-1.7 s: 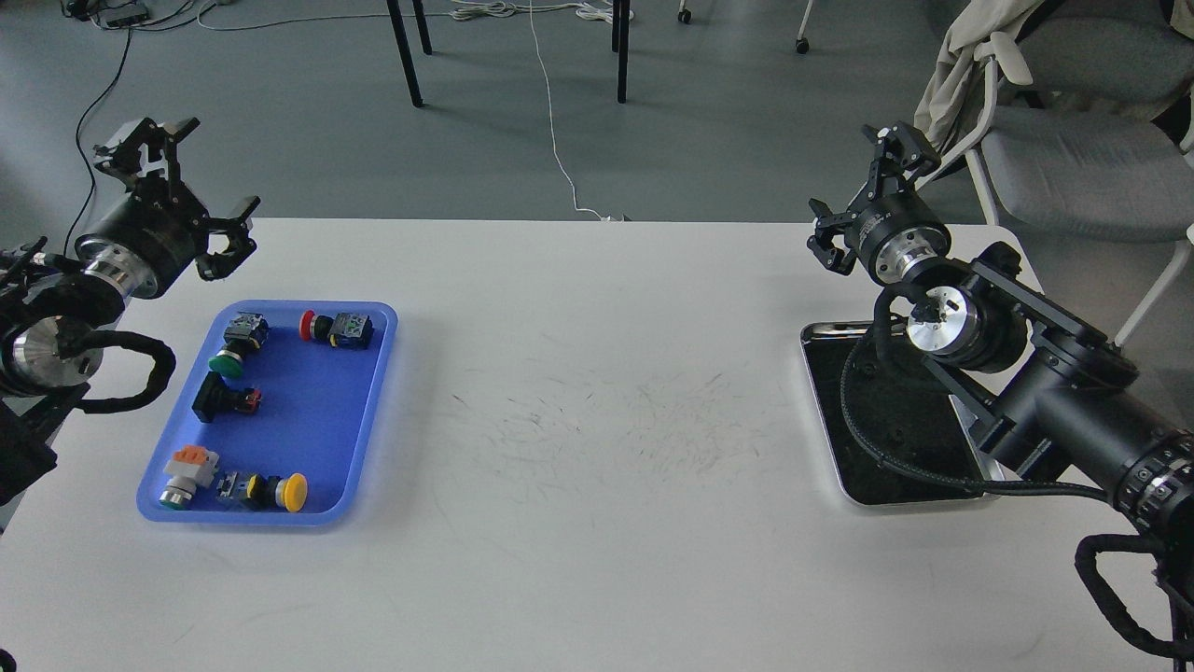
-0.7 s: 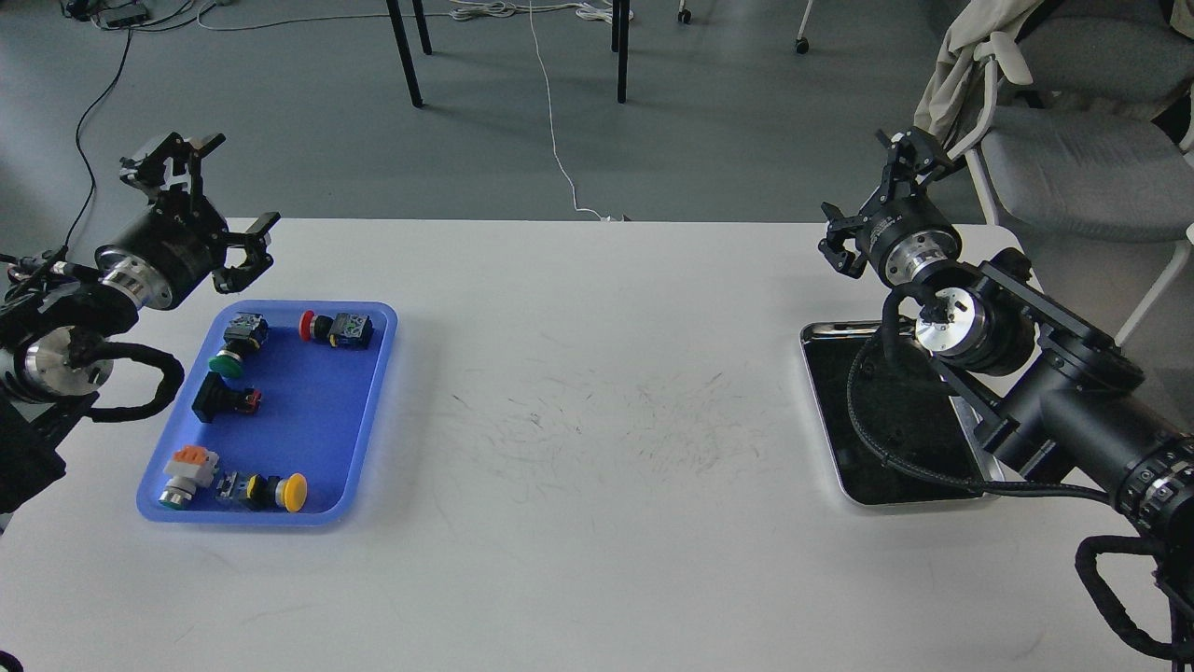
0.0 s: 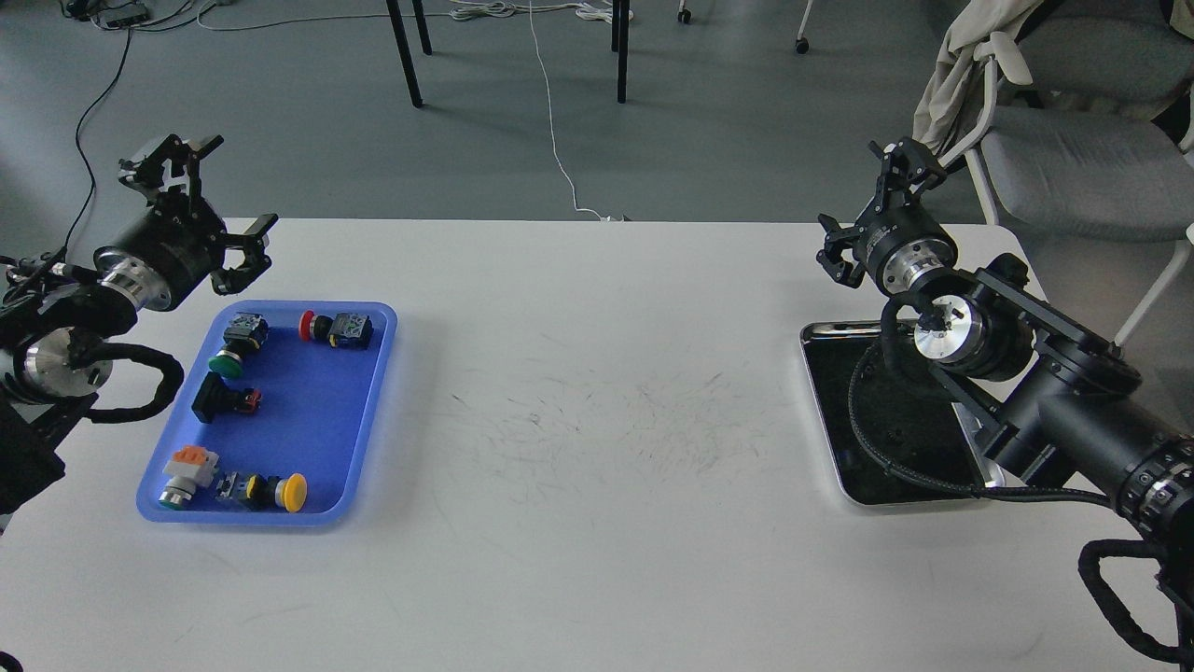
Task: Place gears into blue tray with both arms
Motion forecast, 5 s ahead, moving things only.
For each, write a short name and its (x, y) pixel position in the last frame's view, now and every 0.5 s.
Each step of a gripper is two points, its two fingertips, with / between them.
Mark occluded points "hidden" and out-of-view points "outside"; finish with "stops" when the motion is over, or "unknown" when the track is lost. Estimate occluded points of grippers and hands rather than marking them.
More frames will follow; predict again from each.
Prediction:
robot's left gripper: (211, 145)/(265, 215) (202, 142)/(257, 213) (200, 141)/(255, 212) (201, 143)/(256, 213) (201, 142)/(257, 212) (199, 141)/(255, 211) (196, 149)/(252, 219) (201, 156)/(257, 224) (194, 161)/(250, 229) (192, 159)/(249, 227) (178, 164)/(237, 232)
robot's right gripper: (873, 145)/(826, 211) (879, 137)/(827, 201) (878, 144)/(826, 207) (911, 127)/(868, 199) (954, 117)/(948, 195) (903, 160)/(944, 210) (857, 256)/(918, 248) (898, 347)/(953, 307) (892, 381)/(942, 341) (870, 375)/(916, 336) (860, 378)/(904, 342)

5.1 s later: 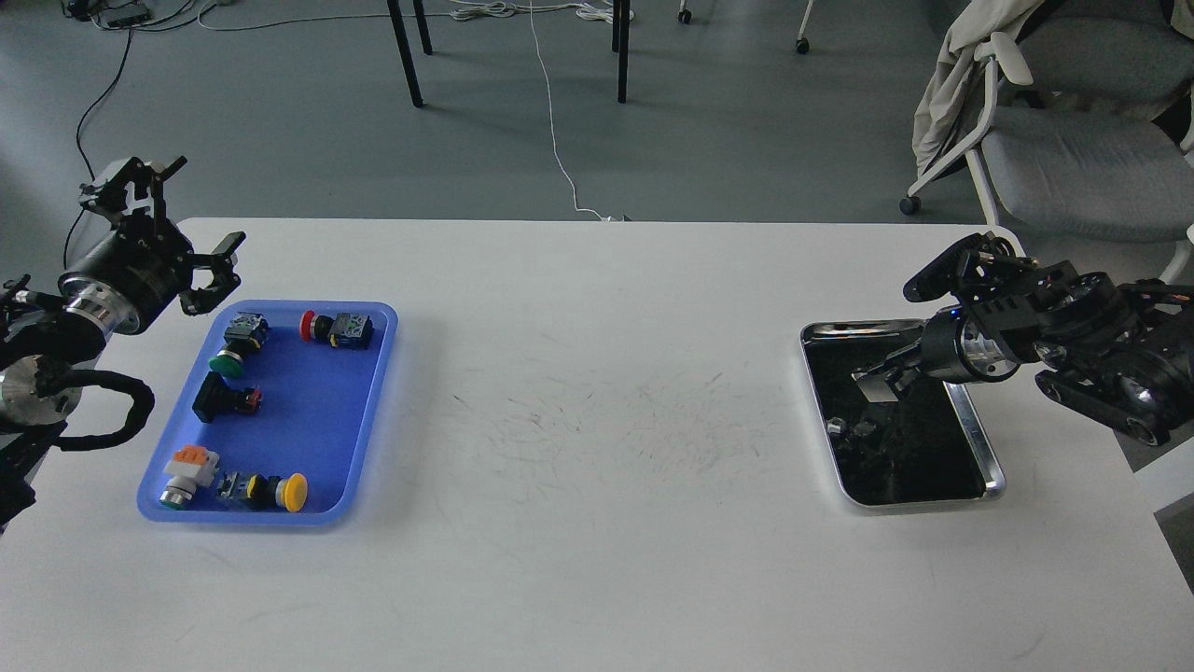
small black gear: (866, 373) (866, 373) (866, 373) (866, 373) (861, 366) (826, 323) (723, 281) (593, 292) (558, 327) (562, 354) (549, 400)
robot's left gripper: (175, 166)/(234, 233) (173, 167)/(232, 234) (173, 171)/(231, 239) (174, 172)/(232, 239) (170, 175)/(229, 242) (162, 174)/(221, 242) (117, 162)/(180, 231) (75, 160)/(141, 231) (54, 160)/(122, 232) (40, 160)/(108, 233) (27, 158)/(96, 232)
robot's right gripper: (859, 377)/(901, 342) (858, 382)/(893, 353) (862, 381)/(885, 361) (869, 377)/(876, 371) (866, 370)/(866, 370) (851, 319)/(851, 319) (726, 281)/(726, 281) (586, 286)/(586, 286) (556, 334)/(556, 334) (579, 362)/(579, 362) (552, 406)/(552, 406)

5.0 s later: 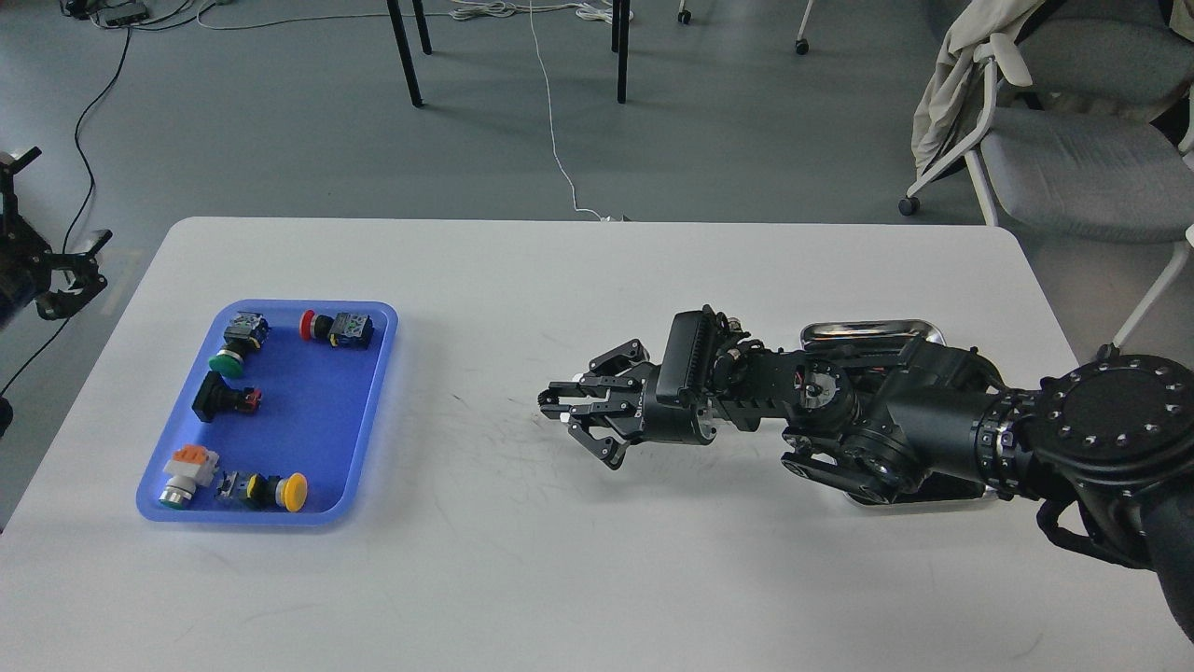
small black gear: (549, 401) (550, 419) (553, 426) (541, 449) (538, 462) stops
robot's left gripper: (26, 158)/(96, 232) (14, 159)/(84, 233) (2, 161)/(72, 236) outside/(66, 234) outside/(65, 239) (20, 179)/(81, 255) (128, 170)/(158, 251) (226, 239)/(217, 313) (302, 290)/(279, 349) (336, 339)/(304, 383) (416, 415)/(370, 419)
robot's right gripper: (551, 407)/(551, 407) (552, 432)/(552, 431) (553, 439)/(559, 423) (552, 446)/(563, 413) (530, 398)/(555, 347) (526, 281)/(571, 243) (682, 156)/(733, 159) (810, 114)/(841, 158) (878, 155)/(883, 221) (878, 193)/(877, 263) (891, 147)/(878, 221)

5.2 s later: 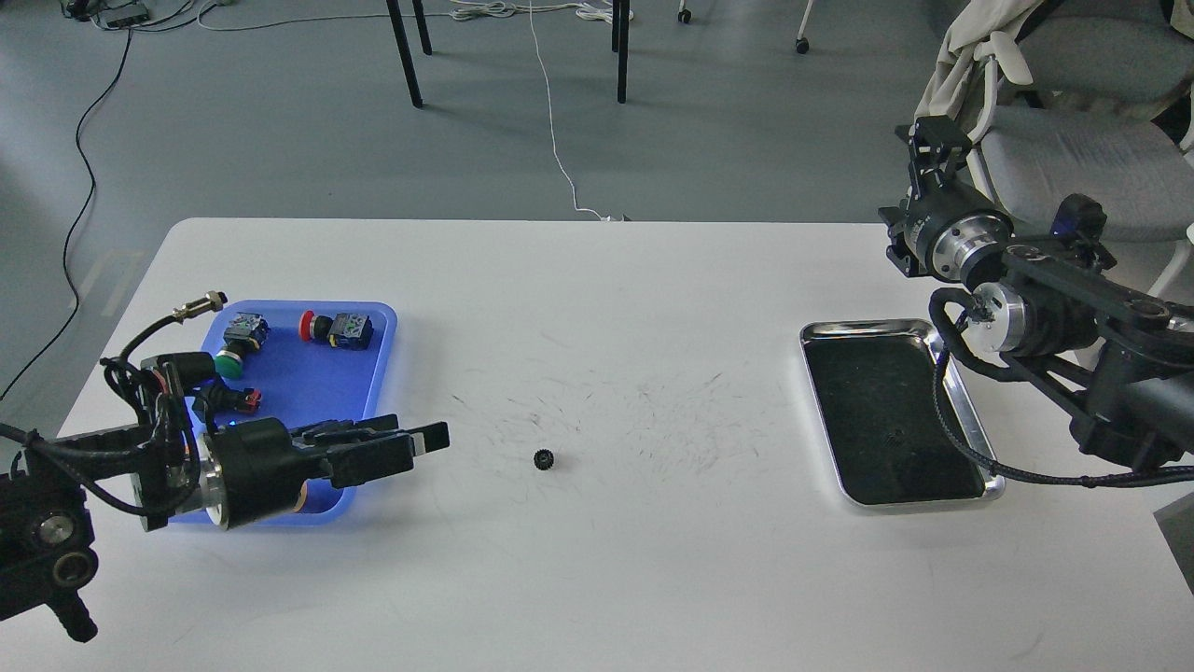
robot's left gripper: (442, 430)/(397, 425) (459, 482)/(412, 452) (462, 459)/(424, 402) (510, 466)/(483, 393) (571, 473)/(543, 404) (608, 500)/(586, 441) (608, 471)/(584, 416) (591, 458)/(570, 413) (583, 481)/(562, 439) (563, 465)/(541, 426) (536, 476)/(514, 439)
robot's right gripper: (905, 126)/(887, 200) (915, 109)/(893, 185) (917, 102)/(894, 180) (915, 106)/(893, 183) (919, 103)/(896, 181) (929, 101)/(906, 179) (929, 100)/(906, 178) (934, 100)/(911, 178) stops

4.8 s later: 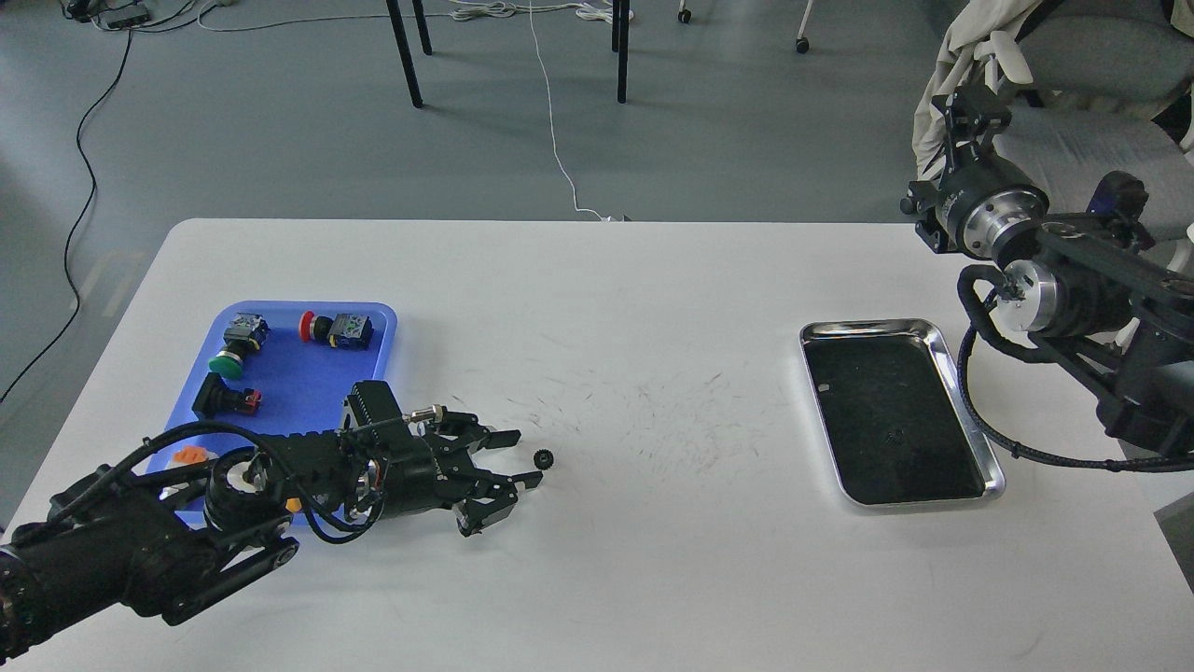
small black gear: (545, 459) (545, 459) (545, 459) (545, 459) (543, 455) (537, 451) (506, 414) (429, 361) (350, 342) (309, 363) (306, 382)
robot's left gripper: (539, 479)/(518, 442) (542, 475)/(521, 437) (569, 480)/(548, 442) (554, 471)/(538, 443) (551, 466)/(540, 448) (539, 458)/(536, 452) (518, 427)/(515, 421) (443, 358)/(439, 352) (358, 345)/(353, 338) (303, 370)/(298, 364) (311, 388)/(305, 381)

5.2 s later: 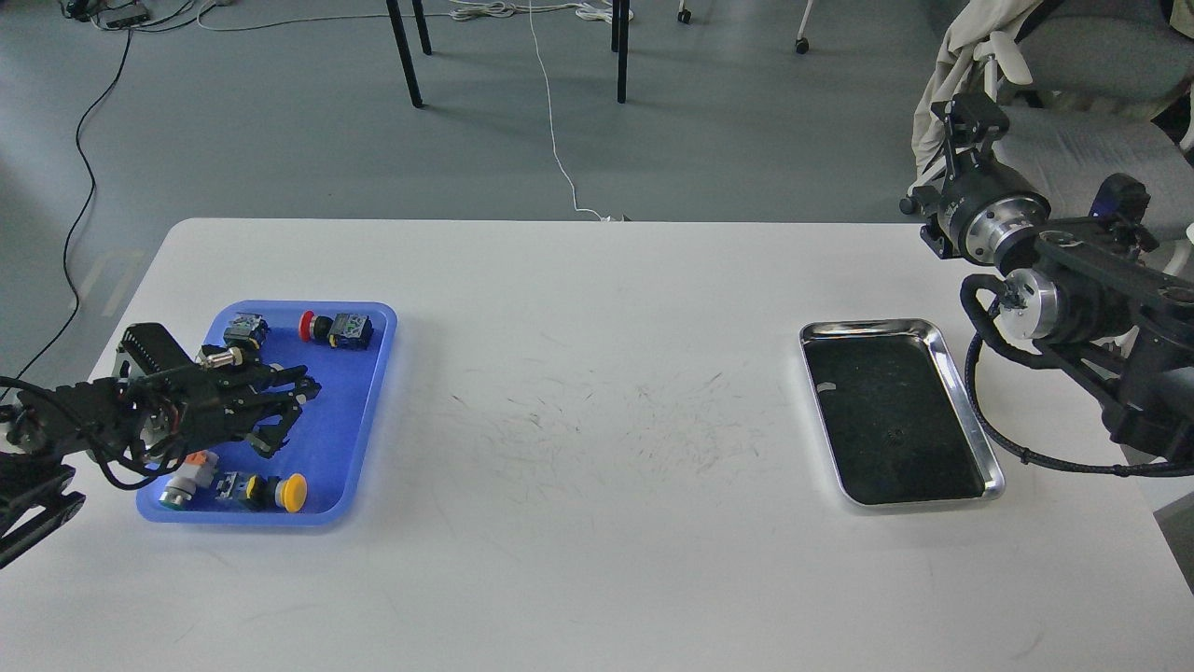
robot's left gripper: (314, 388)/(308, 380) (311, 393)/(299, 379) (308, 393)/(285, 368) (294, 301)/(250, 287) (311, 215)/(280, 232) (309, 134)/(301, 177) (291, 51)/(311, 125) (290, 75)/(313, 148) (242, 57)/(296, 138) (220, 71)/(284, 147) (216, 73)/(279, 148)
robot's right gripper: (940, 104)/(921, 181) (942, 103)/(922, 181) (943, 103)/(924, 181) (953, 101)/(933, 179) (968, 98)/(947, 176) (982, 98)/(961, 177) (1002, 91)/(979, 172) (998, 104)/(978, 184) (983, 118)/(968, 197) (941, 164)/(956, 232) (953, 250)/(1005, 291)

